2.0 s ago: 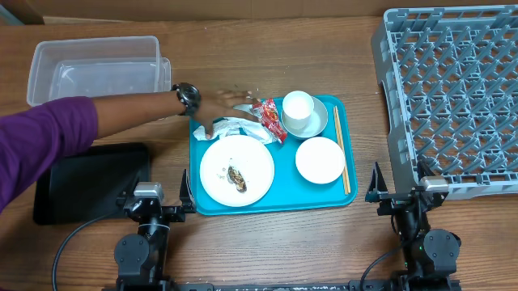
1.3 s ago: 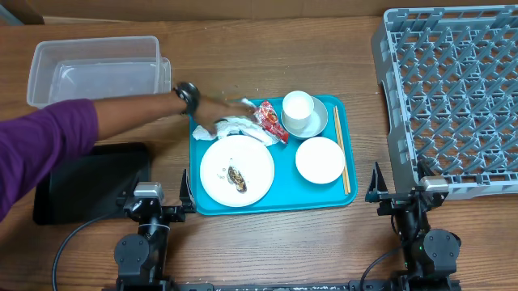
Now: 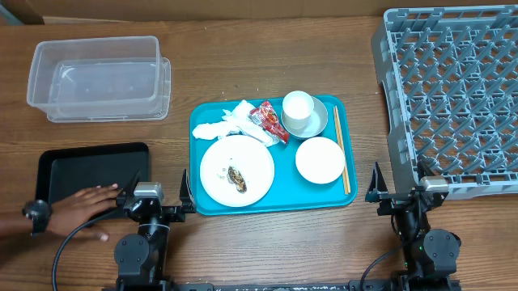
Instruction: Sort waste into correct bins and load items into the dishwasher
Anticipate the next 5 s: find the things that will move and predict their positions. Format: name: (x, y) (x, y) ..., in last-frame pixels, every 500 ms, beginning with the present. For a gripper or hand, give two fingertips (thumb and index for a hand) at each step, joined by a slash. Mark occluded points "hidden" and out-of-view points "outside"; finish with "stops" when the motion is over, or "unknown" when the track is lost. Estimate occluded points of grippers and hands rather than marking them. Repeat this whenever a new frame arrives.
human hand: (106, 238)/(118, 202) (106, 235)/(118, 201) (65, 183)/(62, 155) outside outside outside outside outside outside outside outside

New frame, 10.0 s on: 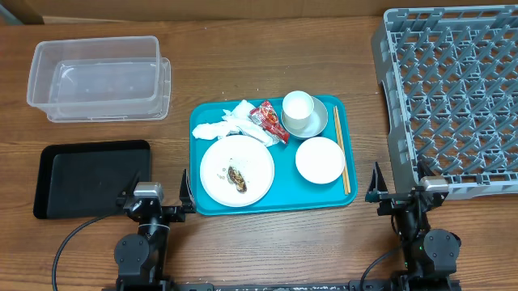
robot's left gripper: (141, 171)/(184, 170) (141, 171)/(184, 170) (141, 171)/(184, 170) (141, 171)/(184, 170) (141, 171)/(184, 170) (141, 171)/(184, 170) (141, 171)/(184, 170) (141, 171)/(184, 170) (141, 171)/(184, 170) (140, 170)/(184, 169) (177, 161)/(204, 187)

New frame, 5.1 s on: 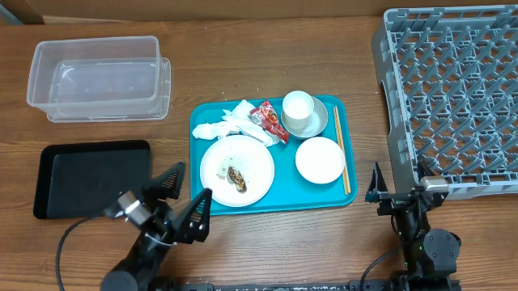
large white plate: (237, 171) (237, 171) (237, 171) (237, 171) (237, 171) (237, 171) (237, 171) (235, 171) (229, 171) (216, 171) (187, 166)
white rice: (236, 168) (236, 168) (236, 168) (236, 168) (236, 168) (236, 168) (236, 168) (235, 168) (230, 168) (217, 169) (189, 166)
robot's left gripper: (183, 163)/(208, 186) (186, 138)/(220, 146) (238, 153)/(279, 162) (256, 157)/(279, 163) (258, 164)/(275, 167) (264, 165)/(280, 167) (263, 173)/(277, 174) (262, 176)/(268, 176) (264, 172)/(265, 172) (248, 174)/(248, 174) (226, 161)/(226, 161)

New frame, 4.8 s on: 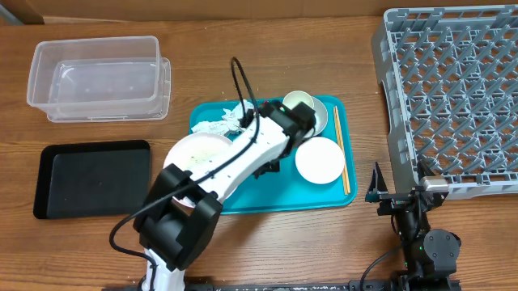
large white plate: (202, 171) (164, 160) (130, 160) (126, 162) (119, 154) (101, 150) (90, 141) (114, 140) (191, 150) (235, 161) (240, 169)
brown food scrap: hidden (146, 172) (126, 179) (122, 182) (116, 174) (104, 184) (99, 190) (99, 190) hidden hidden (99, 190)
white rice: (205, 169) (166, 162) (131, 164) (123, 169) (109, 174) (107, 177) stops
robot's left gripper: (239, 166)/(240, 166) (197, 142)/(197, 142) (160, 135)/(160, 134) (146, 135)/(146, 135) (115, 128)/(115, 128) (81, 126)/(81, 126) (80, 124)/(80, 123) (91, 124)/(91, 124) (208, 142)/(208, 142) (266, 161)/(266, 161) (273, 174)/(273, 174)

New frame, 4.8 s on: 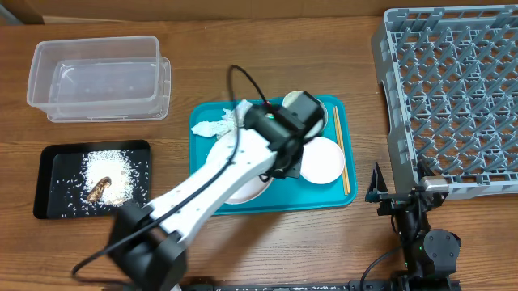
large crumpled white napkin: (250, 124) (250, 124) (250, 124) (250, 124) (250, 125) (250, 126) (252, 127) (248, 126) (242, 123) (217, 110) (163, 82)
red wrapper: hidden hidden hidden hidden hidden (270, 121) (270, 121) (266, 121) (261, 121) (256, 123) (252, 125)
robot's left gripper: (276, 168)/(276, 168) (270, 179)/(276, 180) (252, 156)/(286, 160) (226, 114)/(253, 109) (228, 123)/(248, 119) (230, 122)/(247, 117) (236, 128)/(250, 122) (240, 132)/(240, 132) (230, 115)/(230, 115) (217, 105)/(217, 105) (156, 59)/(156, 59)

